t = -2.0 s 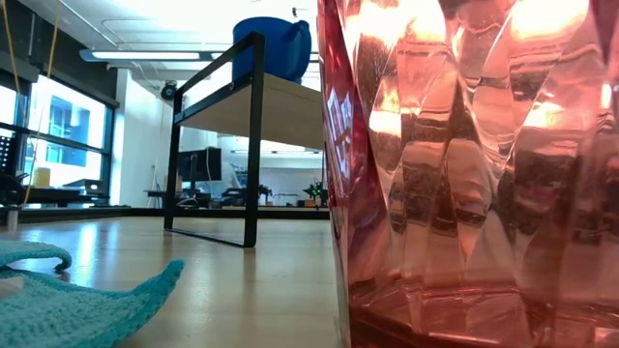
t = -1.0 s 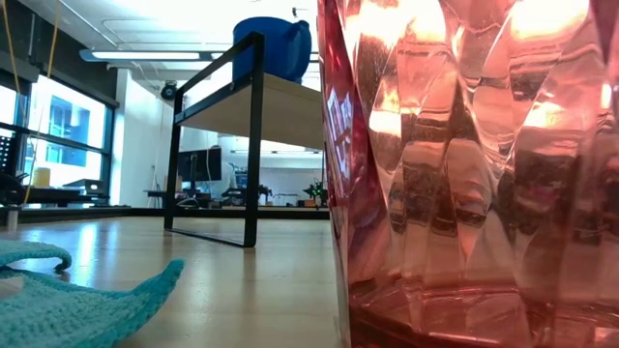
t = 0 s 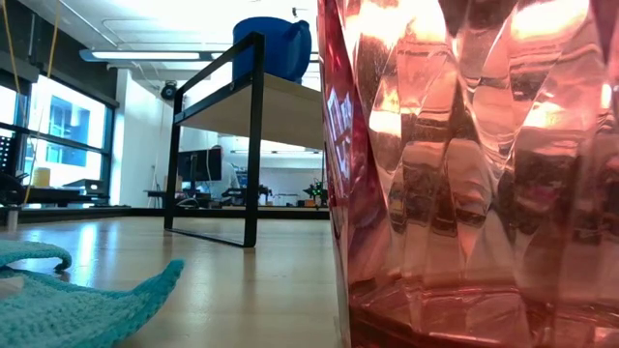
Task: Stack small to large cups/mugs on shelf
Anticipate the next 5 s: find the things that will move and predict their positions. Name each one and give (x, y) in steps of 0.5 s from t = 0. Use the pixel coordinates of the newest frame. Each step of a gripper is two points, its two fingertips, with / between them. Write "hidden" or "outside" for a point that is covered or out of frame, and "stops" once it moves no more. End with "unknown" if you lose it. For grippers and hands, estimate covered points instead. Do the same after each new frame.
pink faceted translucent cup: (474, 164) (475, 164) (483, 161) (516, 105) (517, 72) (496, 56) (475, 40) (441, 35) (412, 59) (400, 76) (398, 77)
robot's right gripper: outside/(415, 5) outside/(415, 36) (421, 5)/(421, 42) (420, 33)/(420, 35) (466, 17)/(466, 17) (490, 42)/(490, 42) (478, 38)/(478, 38) (442, 7)/(442, 7) (411, 59)/(411, 59) (397, 74)/(397, 74) (397, 75)/(397, 75)

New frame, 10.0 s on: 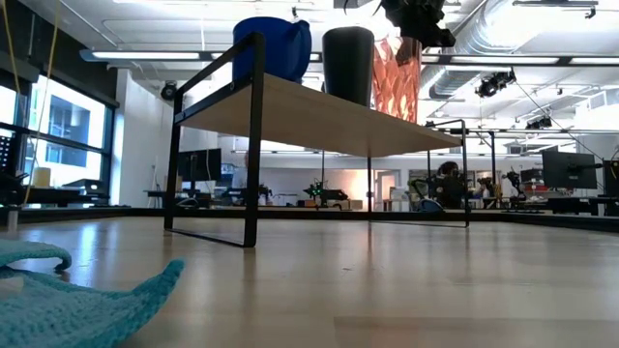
robot's right gripper: (392, 72)/(395, 75) (389, 71)/(398, 77) (387, 55)/(395, 63) outside outside outside outside outside outside outside outside

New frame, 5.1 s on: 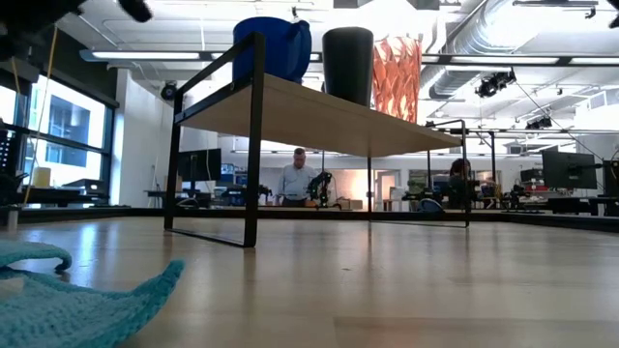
robot's left gripper: outside outside outside outside (153, 36)/(140, 20) (152, 48)/(138, 31) (151, 74)/(138, 59) (149, 83)/(134, 70) stops
robot's right gripper: outside outside outside outside/(488, 9) (483, 49)/(471, 63) (478, 93)/(468, 106) stops

